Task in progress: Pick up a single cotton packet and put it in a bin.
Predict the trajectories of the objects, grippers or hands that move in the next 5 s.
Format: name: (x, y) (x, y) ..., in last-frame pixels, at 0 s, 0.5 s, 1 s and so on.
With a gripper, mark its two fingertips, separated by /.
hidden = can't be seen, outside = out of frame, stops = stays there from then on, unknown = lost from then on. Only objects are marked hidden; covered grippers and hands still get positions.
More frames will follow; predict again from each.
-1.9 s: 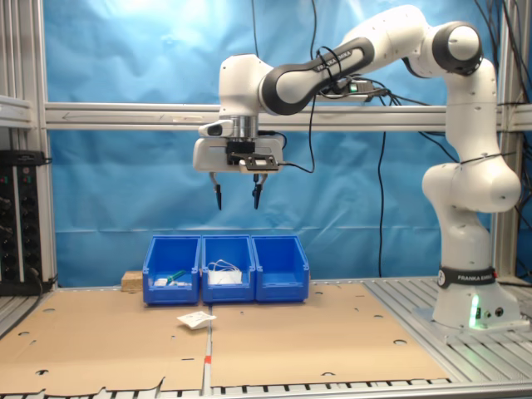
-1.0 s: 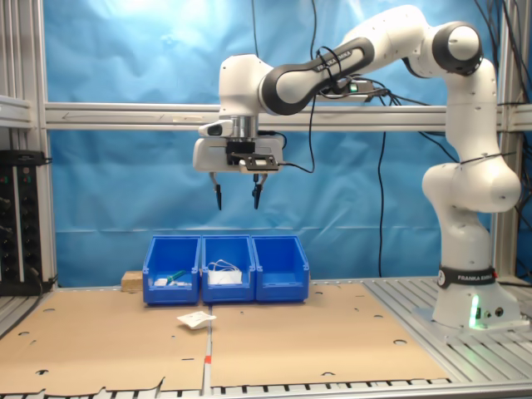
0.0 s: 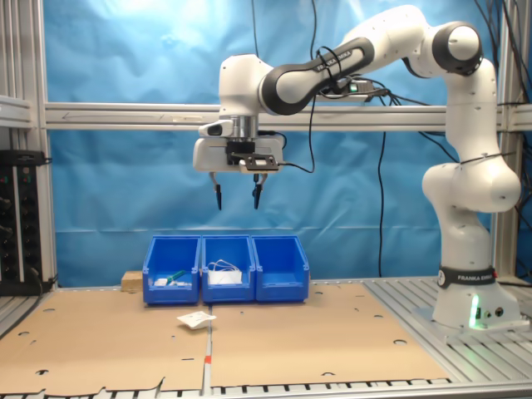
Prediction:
gripper: (220, 210)/(255, 209) (220, 210)/(255, 209) (220, 210)/(255, 209) (220, 210)/(255, 209) (220, 209)/(254, 208) (212, 213)/(245, 213) (195, 235)/(228, 233) (189, 258)/(223, 255) (178, 271)/(213, 269) (177, 275)/(211, 274) (176, 272)/(209, 272)

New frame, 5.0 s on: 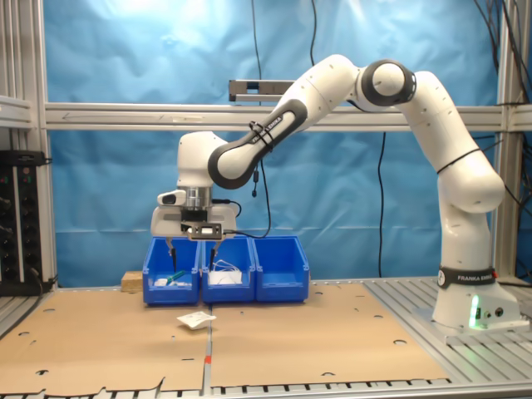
gripper: (176, 272)/(209, 272) (180, 287)/(213, 286) (184, 296)/(217, 294) (182, 306)/(215, 305) (188, 321)/(220, 320) (183, 318)/(215, 318) (179, 315)/(211, 317) (178, 314)/(209, 316) (177, 314)/(209, 316) (182, 317)/(214, 319) (186, 322)/(217, 323)

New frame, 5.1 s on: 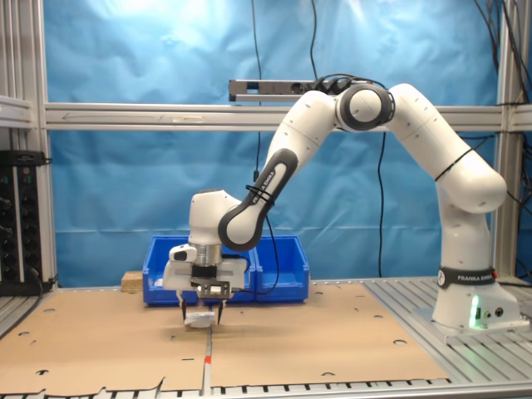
white cotton packet: (199, 319) (201, 319) (204, 318) (204, 318) (204, 318) (206, 308) (212, 286) (215, 250) (230, 244) (244, 233) (256, 225)
gripper: (186, 322)/(218, 323) (188, 323)/(219, 324) (192, 323)/(215, 324) (200, 323)/(206, 323) (200, 323)/(206, 323) (201, 322)/(206, 322) (210, 296)/(216, 297) (212, 256)/(217, 257) (227, 251)/(232, 251) (241, 237)/(246, 237) (254, 230)/(259, 230)

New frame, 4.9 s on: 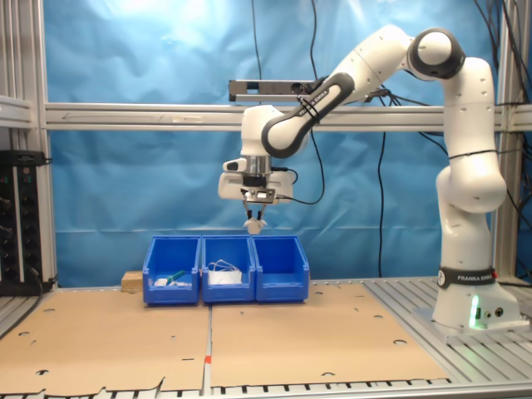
white cotton packet: (254, 225) (264, 224) (267, 224) (269, 225) (270, 225) (271, 240) (272, 265) (273, 279) stops
gripper: (252, 231)/(257, 231) (263, 229)/(267, 229) (265, 229)/(270, 229) (266, 230)/(271, 230) (267, 231)/(272, 231) (268, 229)/(273, 229) (264, 228)/(277, 229) (258, 228)/(284, 230) stops

